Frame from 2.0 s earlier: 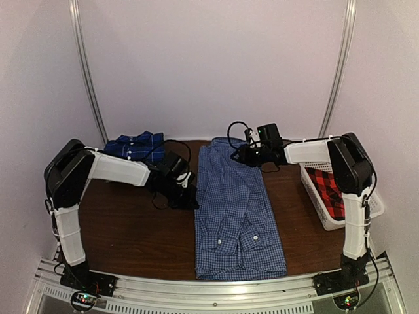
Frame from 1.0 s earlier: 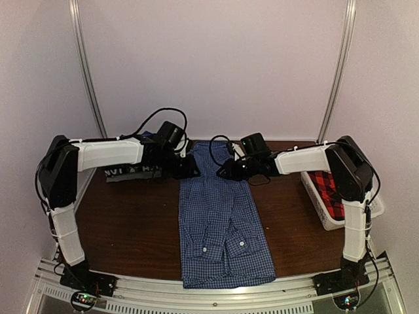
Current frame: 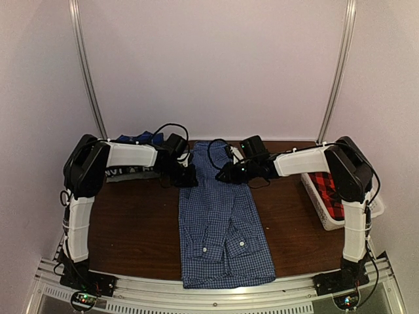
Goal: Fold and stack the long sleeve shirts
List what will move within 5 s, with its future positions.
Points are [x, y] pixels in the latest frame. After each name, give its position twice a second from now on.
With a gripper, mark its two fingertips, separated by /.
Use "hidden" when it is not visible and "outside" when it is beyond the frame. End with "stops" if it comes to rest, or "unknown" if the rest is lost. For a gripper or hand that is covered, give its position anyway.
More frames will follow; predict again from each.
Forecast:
blue checked long sleeve shirt: [221, 219] [221, 219] [221, 219] [221, 219] [221, 219] [221, 219] [221, 219] [221, 219] [221, 209] [219, 205] [219, 205]
robot's left gripper: [195, 185]/[198, 185] [194, 184]/[194, 184] [191, 187]/[193, 186] [189, 182]/[193, 181] [182, 183]/[187, 182] [178, 200]/[183, 198] [177, 201]/[183, 200] [182, 199]/[183, 199] [186, 188]/[186, 188] [179, 184]/[184, 184] [188, 208]/[193, 207]
robot's right gripper: [216, 178]/[220, 179] [216, 179]/[220, 180] [217, 185]/[221, 185] [221, 188]/[225, 188] [221, 185]/[225, 186] [227, 203]/[232, 203] [247, 197]/[253, 198] [250, 203]/[254, 203] [250, 194]/[251, 194] [250, 193]/[255, 194] [253, 211]/[259, 211]

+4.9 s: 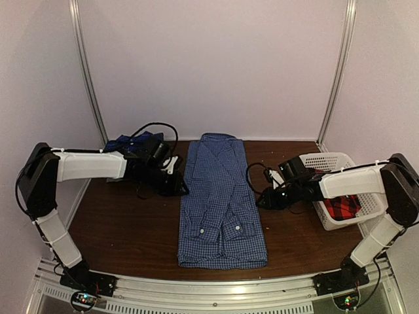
blue checked long sleeve shirt: [219, 205] [219, 205] [219, 205] [219, 206] [219, 206] [219, 206] [219, 206] [219, 206] [218, 205] [217, 192] [216, 181]
robot's left gripper: [184, 194]/[188, 193] [183, 243]/[188, 242] [180, 259]/[185, 258] [175, 259]/[181, 258] [170, 233]/[178, 229] [175, 236]/[182, 233] [184, 238]/[188, 236] [186, 237]/[186, 237] [188, 230]/[188, 230] [188, 210]/[188, 210] [187, 188]/[187, 188]
robot's right gripper: [255, 205]/[261, 205] [255, 240]/[260, 240] [256, 258]/[261, 258] [259, 255]/[266, 255] [259, 233]/[268, 236] [255, 233]/[264, 237] [253, 233]/[259, 236] [254, 235]/[254, 235] [252, 230]/[252, 230] [249, 203]/[249, 203] [249, 183]/[249, 183]

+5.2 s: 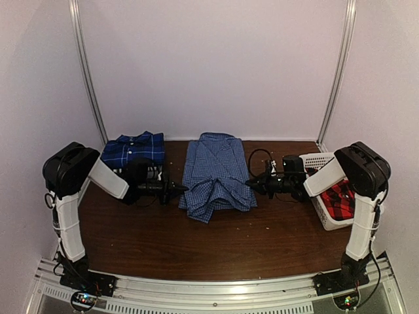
robot's left gripper: [188, 190]/[188, 189] [181, 189]/[186, 175] [176, 188]/[184, 177] [184, 204]/[192, 197] [191, 191]/[194, 187] [189, 179]/[192, 169] [189, 166]/[192, 156] [189, 167]/[192, 157] [180, 160]/[186, 150] [169, 181]/[176, 173] [178, 196]/[186, 189]
robot's right gripper: [246, 182]/[247, 183] [248, 175]/[254, 182] [247, 181]/[256, 186] [244, 199]/[253, 203] [239, 183]/[242, 184] [243, 161]/[251, 165] [241, 157]/[248, 160] [207, 183]/[212, 182] [195, 174]/[200, 175] [197, 171]/[203, 174] [197, 145]/[204, 148]

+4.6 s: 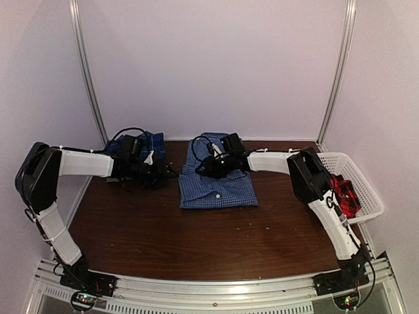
robot's left gripper: [171, 184]/[179, 176] [178, 196]/[186, 190] [185, 185]/[188, 183] [191, 179]/[191, 179] [182, 189]/[187, 185] [184, 200]/[190, 197] [184, 200]/[190, 196] [183, 199]/[190, 196] [183, 201]/[190, 197] [191, 189]/[194, 188] [202, 171]/[202, 171]
robot's right gripper: [197, 171]/[203, 173] [198, 140]/[204, 143] [206, 148]/[213, 150] [214, 151]/[221, 153] [223, 164]/[230, 165] [226, 169]/[233, 170] stops

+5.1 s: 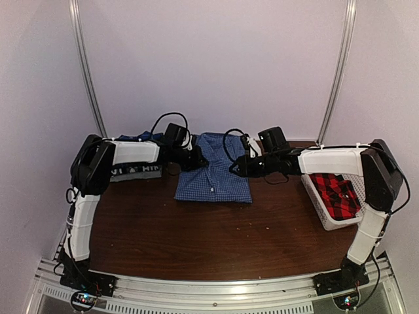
blue checked long sleeve shirt: [215, 170] [215, 171] [214, 170] [213, 171] [214, 172] [211, 183] [209, 193] stops
robot's left gripper: [207, 164]/[208, 164] [206, 169]/[216, 164] [186, 167]/[196, 161] [174, 200]/[183, 196] [181, 202]/[182, 202] [170, 236]/[173, 234] [162, 204]/[171, 201] [165, 194]/[172, 192] [170, 191]/[175, 190] [172, 191]/[176, 190] [173, 190]/[177, 189]
robot's right gripper: [230, 170]/[238, 170] [235, 176]/[243, 176] [232, 184]/[239, 184] [235, 203]/[242, 202] [236, 205]/[243, 204] [244, 235]/[251, 233] [241, 193]/[251, 193] [231, 185]/[239, 186] [229, 185]/[236, 186] [230, 181]/[238, 182] [230, 184]/[237, 185]

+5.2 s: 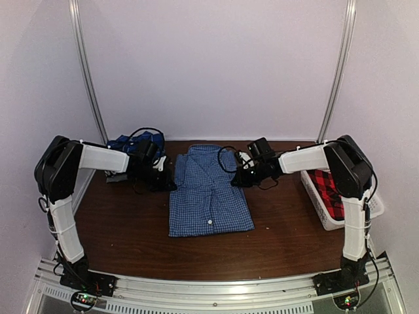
robot's left gripper: [176, 188]/[176, 188] [178, 182]/[178, 182] [177, 184]/[180, 183] [166, 170]/[174, 168] [179, 185]/[184, 184] [178, 192]/[183, 191] [176, 181]/[184, 179] [170, 170]/[192, 169] [135, 208]/[158, 203] [145, 217]/[163, 214] [162, 233]/[173, 230]
robot's right gripper: [232, 184]/[233, 184] [240, 174]/[240, 174] [241, 185]/[246, 185] [235, 176]/[244, 175] [229, 196]/[242, 193] [230, 194]/[246, 190] [240, 173]/[263, 169] [267, 163]/[292, 163] [268, 186]/[290, 187] [256, 214]/[268, 214] [251, 228]/[260, 228]

